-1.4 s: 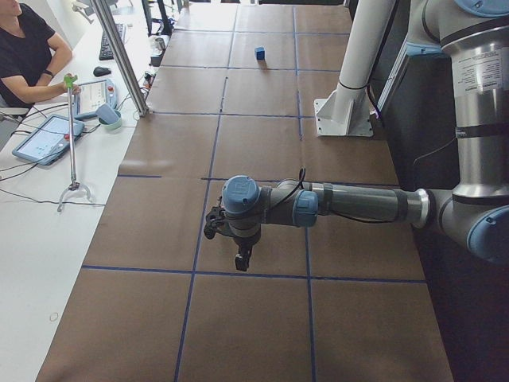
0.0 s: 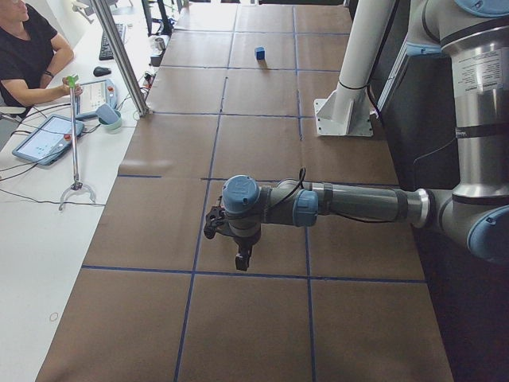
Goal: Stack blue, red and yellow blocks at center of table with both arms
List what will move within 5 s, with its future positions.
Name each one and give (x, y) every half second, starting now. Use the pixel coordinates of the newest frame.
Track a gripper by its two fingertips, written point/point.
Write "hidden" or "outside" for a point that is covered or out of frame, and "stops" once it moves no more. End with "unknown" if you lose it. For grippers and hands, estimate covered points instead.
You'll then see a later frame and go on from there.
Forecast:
blue block: (260, 53) (260, 53) (260, 53) (260, 53) (260, 53) (260, 53) (259, 55) (255, 61) (251, 66) (248, 76) (247, 102)
robot's left gripper: (247, 265)/(254, 238) (250, 257)/(256, 230) (251, 256)/(257, 229) (252, 255)/(258, 228) (252, 255)/(258, 228) (252, 257)/(259, 229) (253, 257)/(259, 229) (254, 256)/(260, 229) (254, 255)/(260, 228) stops
robot's right gripper: (262, 6)/(261, 0) (261, 12)/(257, 7) (259, 28)/(256, 23) (261, 42)/(258, 36) (262, 53)/(259, 46) (264, 55)/(261, 48) (265, 57)/(262, 50) (264, 58)/(261, 53) (255, 60)/(253, 56) (252, 80)/(252, 76) (249, 107)/(251, 102)

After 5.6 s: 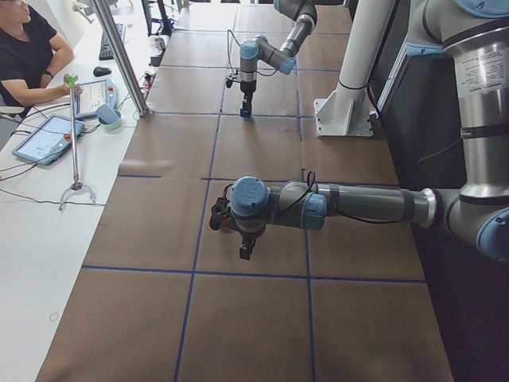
red block: (221, 216) (221, 216) (221, 216) (221, 216) (221, 216) (221, 216) (221, 216) (220, 212) (217, 205) (215, 192) (220, 149)
robot's left gripper: (249, 252)/(257, 225) (250, 253)/(257, 225) (249, 251)/(256, 224) (238, 228)/(245, 203) (231, 217)/(233, 195) (225, 222)/(223, 203) (227, 224)/(224, 205) (226, 226)/(224, 207) (225, 223)/(223, 210) (215, 198)/(215, 187) (212, 153)/(212, 143)
robot's right gripper: (248, 116)/(250, 110) (249, 116)/(251, 109) (249, 113)/(251, 103) (248, 82)/(250, 73) (252, 62)/(253, 54) (253, 61)/(254, 53) (253, 60)/(254, 52) (253, 60)/(254, 52) (253, 60)/(254, 52) (254, 59)/(255, 51) (254, 53)/(256, 45)

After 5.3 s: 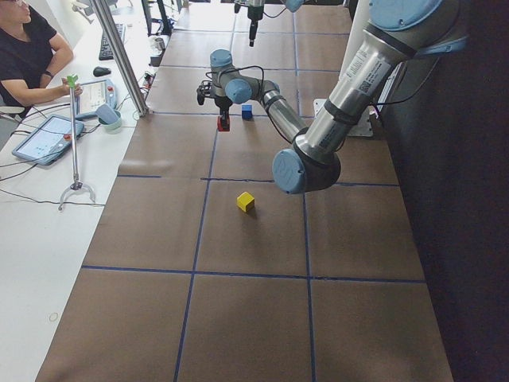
red block: (224, 124) (231, 116) (238, 107) (243, 101) (244, 102) (245, 102) (246, 103) (246, 104) (247, 104) (247, 104) hidden
robot's left gripper: (225, 131)/(226, 122) (243, 111)/(244, 104) (244, 106)/(244, 99) (245, 106)/(246, 99) (246, 106)/(246, 100) (247, 109)/(247, 102) (248, 108)/(249, 101) (249, 108)/(249, 101) (249, 107)/(249, 96) (249, 103)/(250, 89) (245, 125)/(251, 111)

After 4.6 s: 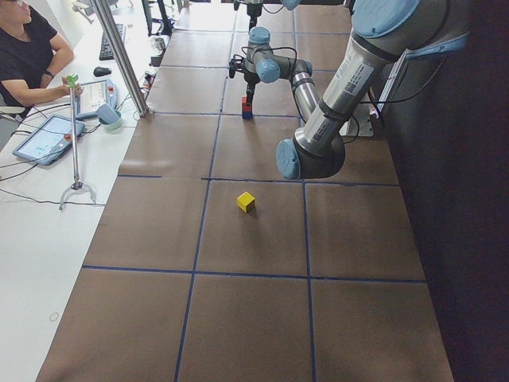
yellow block: (246, 201) (246, 201) (246, 201) (246, 201) (246, 201) (246, 201) (246, 201) (246, 201) (246, 201) (246, 198) (245, 190)
robot's left gripper: (248, 106)/(250, 92) (244, 132)/(250, 118) (239, 163)/(251, 150) (235, 189)/(249, 175) (235, 206)/(249, 192) (237, 204)/(249, 189) (239, 203)/(250, 187) (243, 205)/(254, 189) (243, 206)/(254, 192) (243, 206)/(252, 195) (243, 199)/(250, 191)

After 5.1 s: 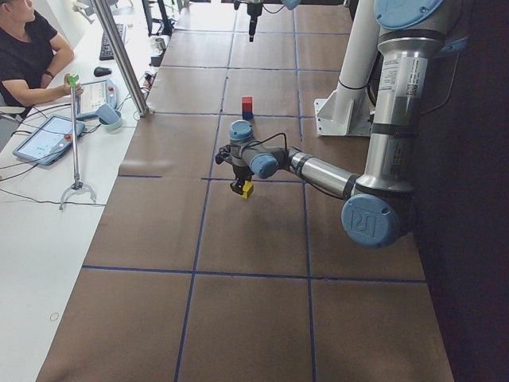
yellow block: (245, 189) (246, 154) (247, 120) (247, 95) (247, 95) (247, 95) (247, 95) (247, 95) (247, 95) (247, 95) hidden
robot's left gripper: (241, 194)/(248, 185) (241, 143)/(245, 134) (246, 109)/(248, 100) (248, 99)/(249, 91) (249, 99)/(249, 91) (247, 99)/(247, 91) (247, 98)/(247, 91) (247, 98)/(247, 91) (247, 98)/(246, 86) (241, 94)/(241, 80) (240, 126)/(245, 110)
robot's right gripper: (252, 43)/(254, 35) (251, 41)/(253, 33) (250, 37)/(252, 30) (250, 37)/(252, 30) (250, 37)/(252, 30) (250, 37)/(252, 30) (250, 36)/(252, 30) (251, 36)/(252, 30) (251, 36)/(252, 30) (249, 34)/(251, 28) (248, 26)/(248, 19)

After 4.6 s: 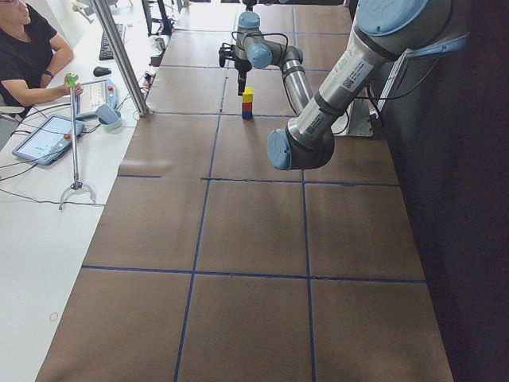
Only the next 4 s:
robot's left gripper: (241, 97)/(241, 82) (239, 135)/(245, 119) (229, 179)/(241, 160) (214, 226)/(228, 202) (220, 247)/(232, 220) (232, 261)/(237, 232) (246, 273)/(246, 244) (256, 277)/(256, 247) (253, 277)/(254, 247)
robot's right gripper: (249, 33)/(250, 27) (249, 23)/(248, 16) (256, 8)/(254, 2) outside outside stops

